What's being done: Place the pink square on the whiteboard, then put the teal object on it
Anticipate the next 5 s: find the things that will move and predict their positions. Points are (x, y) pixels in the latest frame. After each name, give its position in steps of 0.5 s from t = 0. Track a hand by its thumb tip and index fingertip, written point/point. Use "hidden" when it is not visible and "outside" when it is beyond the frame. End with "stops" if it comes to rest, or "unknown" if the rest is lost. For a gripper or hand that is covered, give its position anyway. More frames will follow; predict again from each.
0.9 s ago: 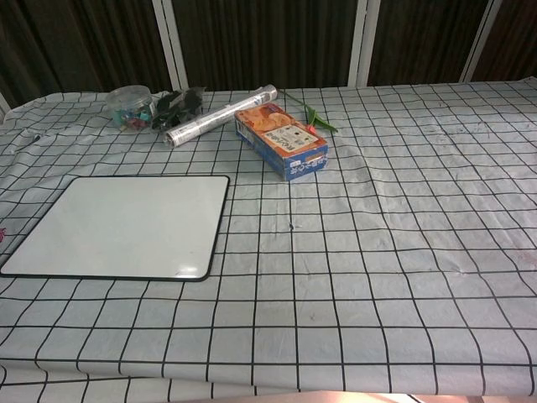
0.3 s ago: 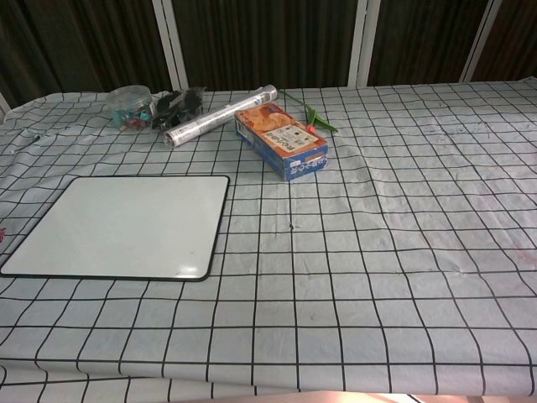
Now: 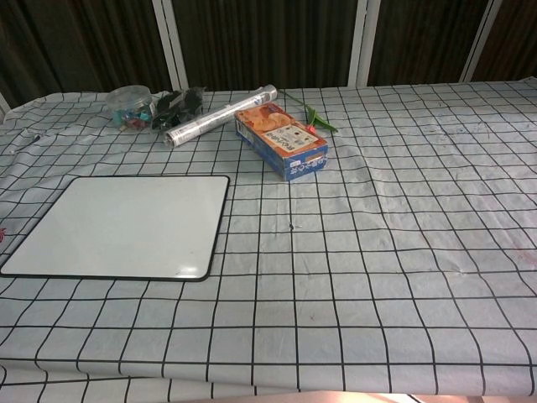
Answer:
pink patterned square: (2, 235) (1, 236) (2, 233) (49, 204) (99, 218) (101, 225) stops
five-fingered robot hand: outside outside outside (33, 216)/(51, 192) (77, 229)/(103, 195) (42, 232)/(78, 186) outside outside outside outside outside

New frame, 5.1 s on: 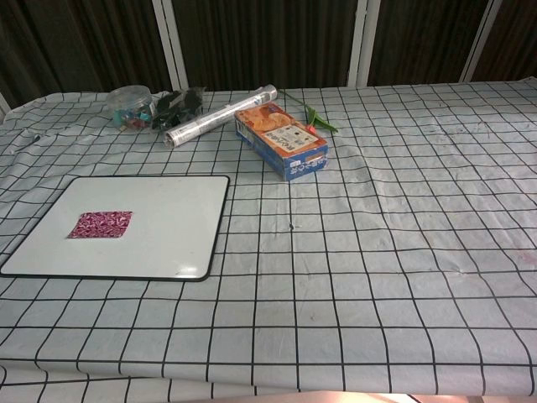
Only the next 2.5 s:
teal round magnet: hidden hidden (86, 217) (90, 219) (92, 225) (92, 227)
five-fingered robot hand: outside outside (86, 224)/(96, 212) (89, 228)/(98, 215) (81, 222)/(110, 177) outside

